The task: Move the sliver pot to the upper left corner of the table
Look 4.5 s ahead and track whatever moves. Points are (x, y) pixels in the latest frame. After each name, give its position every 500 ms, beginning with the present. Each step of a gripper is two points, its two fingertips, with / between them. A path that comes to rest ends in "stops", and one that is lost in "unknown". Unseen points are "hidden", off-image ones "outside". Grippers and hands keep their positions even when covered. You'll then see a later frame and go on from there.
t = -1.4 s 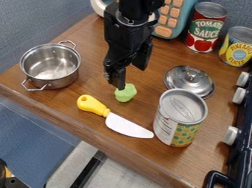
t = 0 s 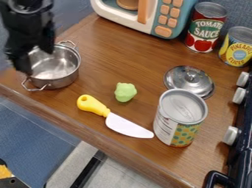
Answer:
silver pot: (50, 66) (50, 66) (50, 66) (57, 53) (64, 40) (72, 30) (82, 22) (89, 22) (95, 28) (98, 29)
black robot gripper: (30, 75)/(50, 53) (20, 79)/(47, 63) (18, 84)/(46, 70) (30, 72)/(48, 62) (41, 59)/(50, 53) (57, 50)/(61, 45) (76, 43)/(78, 38) (87, 43)/(89, 37) (92, 48)/(94, 42) (95, 49)/(97, 43)

